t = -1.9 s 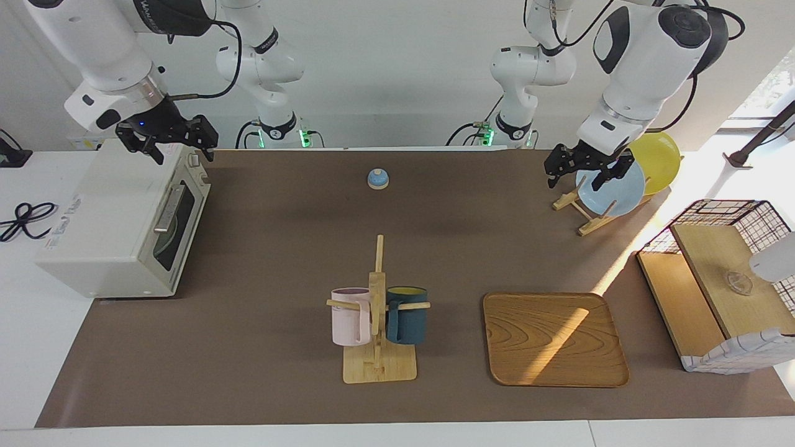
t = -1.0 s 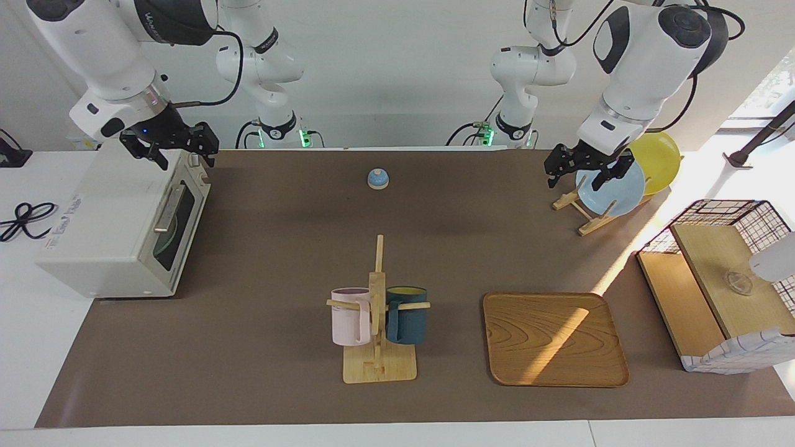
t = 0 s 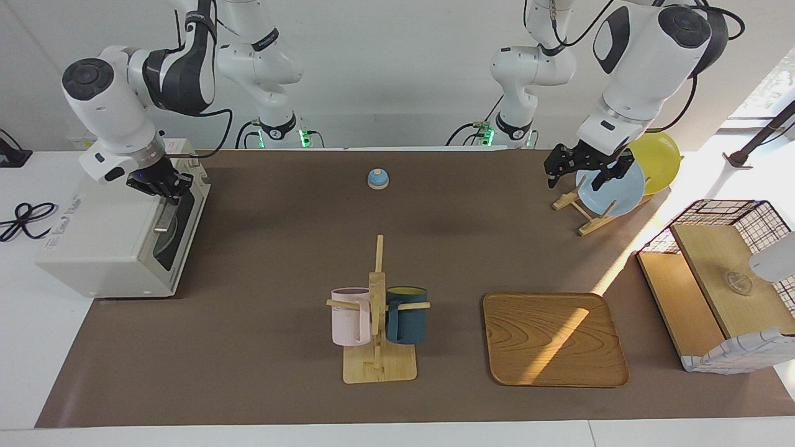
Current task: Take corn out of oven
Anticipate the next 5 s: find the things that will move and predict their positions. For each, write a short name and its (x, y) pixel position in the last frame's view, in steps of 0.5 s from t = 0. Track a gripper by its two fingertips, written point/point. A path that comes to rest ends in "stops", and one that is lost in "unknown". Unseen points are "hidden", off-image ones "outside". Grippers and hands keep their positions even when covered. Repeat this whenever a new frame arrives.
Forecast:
oven door with glass window: (178, 226) (178, 226) (181, 225) (195, 226) (213, 237) (215, 241) stops
pale green plate: hidden hidden hidden (155, 232) (169, 234) (173, 235) (176, 236) (176, 236) (176, 236) (183, 237) (212, 237)
yellow corn cob: hidden hidden hidden (155, 227) (167, 231) (172, 233) (175, 235) (175, 235) (175, 235) (182, 235) (210, 234)
robot's right gripper: (176, 202)/(176, 202) (173, 205)/(174, 205) (180, 207)/(180, 207) (210, 215)/(210, 215) (245, 236)/(245, 236) (254, 246)/(254, 246) (249, 243)/(251, 243) (217, 222)/(235, 221) (207, 226)/(225, 225) (211, 228)/(219, 227) (244, 224)/(245, 224)

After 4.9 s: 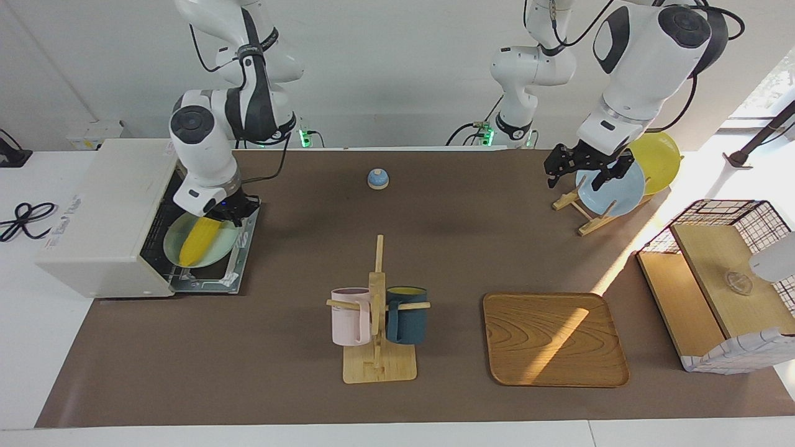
oven door with glass window: (217, 243) (217, 243) (217, 243) (217, 243) (217, 243) (217, 243) (217, 243) (216, 242) (204, 234) (180, 226) (178, 226)
pale green plate: (200, 238) (254, 230) (355, 231) (375, 233) stops
yellow corn cob: (200, 236) (246, 226) (345, 226) (365, 228) (369, 232) (373, 235) (373, 235) (373, 235) (372, 235) (372, 234) (379, 232)
robot's left gripper: (554, 186)/(595, 188) (554, 186)/(595, 188) (554, 186)/(595, 188) (559, 186)/(600, 188) (555, 190)/(597, 192) (458, 198)/(496, 210) (390, 214)/(421, 231) (363, 224)/(390, 243) (355, 225)/(380, 243) (359, 230)/(381, 244) (374, 230)/(391, 238)
robot's right gripper: (232, 226)/(233, 226) (305, 214)/(307, 214) (389, 222)/(390, 222) (405, 236)/(412, 237) (375, 240)/(381, 240) (291, 241)/(291, 241) (254, 242)/(255, 242) (253, 243)/(253, 243) (224, 222)/(224, 222) (168, 205)/(169, 205) (169, 187)/(169, 187)

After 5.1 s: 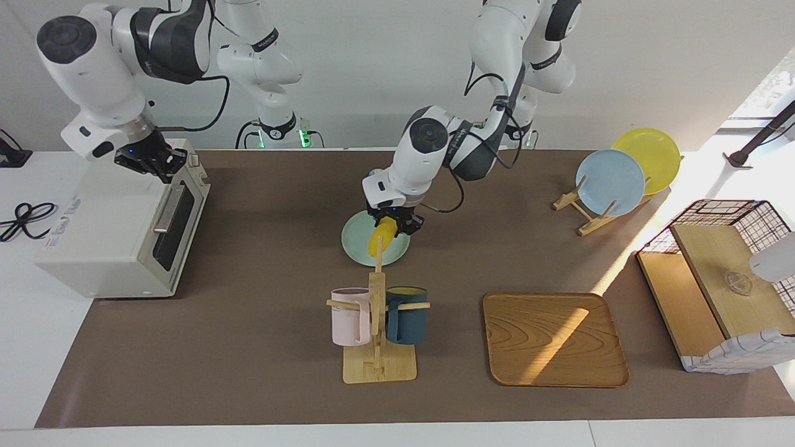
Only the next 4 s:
yellow corn cob: (384, 231) (495, 247) (545, 263) (545, 322) (550, 336) stops
robot's left gripper: (382, 227)/(400, 236) (483, 246)/(503, 250) (543, 276)/(562, 276) (541, 331)/(560, 328) (543, 338)/(570, 334) (557, 290)/(594, 286) (582, 181)/(623, 178) (572, 163)/(610, 161) (573, 179)/(613, 176)
robot's right gripper: (167, 180)/(168, 180) (173, 163)/(182, 163) (163, 168)/(205, 164) stops

